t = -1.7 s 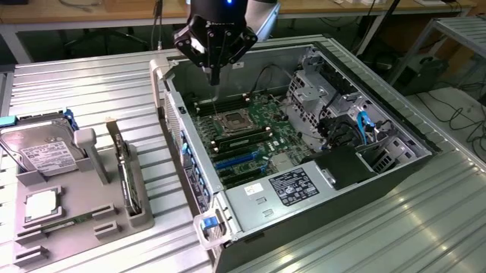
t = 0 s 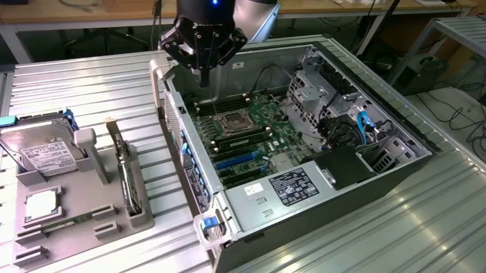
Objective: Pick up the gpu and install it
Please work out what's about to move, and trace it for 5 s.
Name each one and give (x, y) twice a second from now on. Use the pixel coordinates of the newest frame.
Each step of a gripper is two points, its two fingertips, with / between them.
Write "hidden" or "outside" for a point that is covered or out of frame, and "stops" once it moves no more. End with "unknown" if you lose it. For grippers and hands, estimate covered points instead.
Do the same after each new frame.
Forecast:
gripper: (204, 83)/(204, 83) (202, 83)/(202, 84) (199, 84)/(199, 84) (197, 84)/(197, 84) (195, 85)/(195, 85) (193, 85)/(193, 85) (191, 85)/(191, 85) (189, 86)/(189, 86) (187, 86)/(187, 86) (185, 87)/(185, 87) (183, 89)/(183, 89)

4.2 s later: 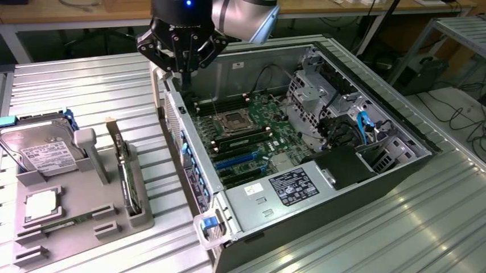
gripper: (187, 86)/(186, 86) (184, 88)/(184, 88) (183, 90)/(183, 90) (182, 91)/(182, 91) (176, 94)/(176, 94) (170, 97)/(169, 97) (165, 99)/(165, 99) (162, 101)/(162, 101) (157, 104)/(156, 104) (153, 107)/(153, 107) (151, 109)/(150, 110)

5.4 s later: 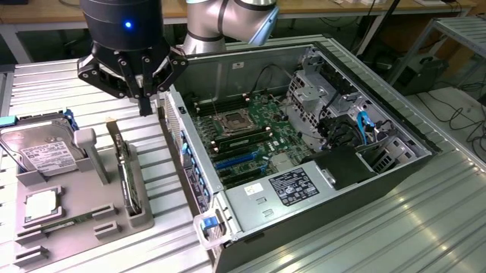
gripper: (147, 111)/(147, 111) (141, 113)/(141, 113) (135, 116)/(134, 116) (126, 118)/(126, 118) (119, 120)/(118, 120) (112, 122)/(111, 122) (107, 123)/(107, 123) (107, 123)/(107, 123) (107, 123)/(107, 123) (108, 123)/(106, 123) (120, 120)/(93, 125)

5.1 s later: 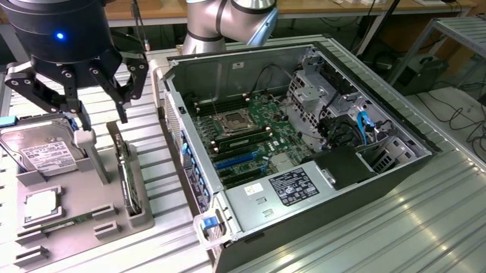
gripper: (121, 119)/(91, 125) (129, 116)/(81, 125) (130, 119)/(83, 129) (132, 126)/(86, 137) (133, 128)/(87, 139) (133, 131)/(89, 142) (134, 132)/(89, 143) (134, 134)/(90, 145) (135, 136)/(91, 147) (135, 138)/(92, 149) (136, 140)/(93, 151)

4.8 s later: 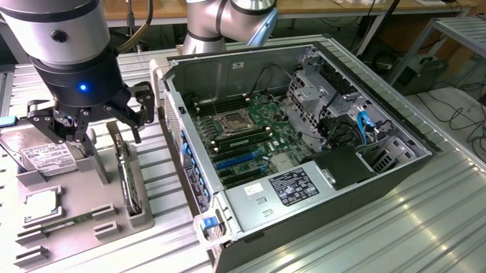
gripper: (136, 139)/(93, 150) (136, 141)/(94, 152) (136, 143)/(94, 154) (137, 144)/(95, 155) (137, 145)/(96, 156) (138, 147)/(96, 158) (138, 148)/(97, 159) (138, 150)/(98, 161) (139, 153)/(99, 164) (141, 158)/(102, 169) (141, 159)/(102, 170)

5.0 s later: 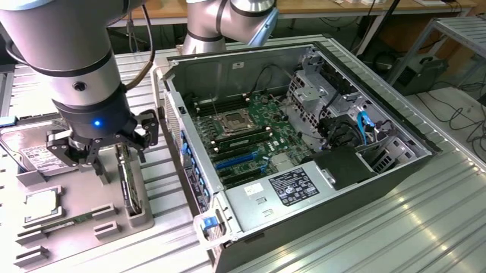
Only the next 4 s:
gripper: (141, 159)/(102, 170) (141, 160)/(103, 171) (141, 161)/(103, 172) (142, 162)/(104, 173) (142, 164)/(104, 175) (142, 165)/(105, 176) (143, 166)/(105, 177) stops

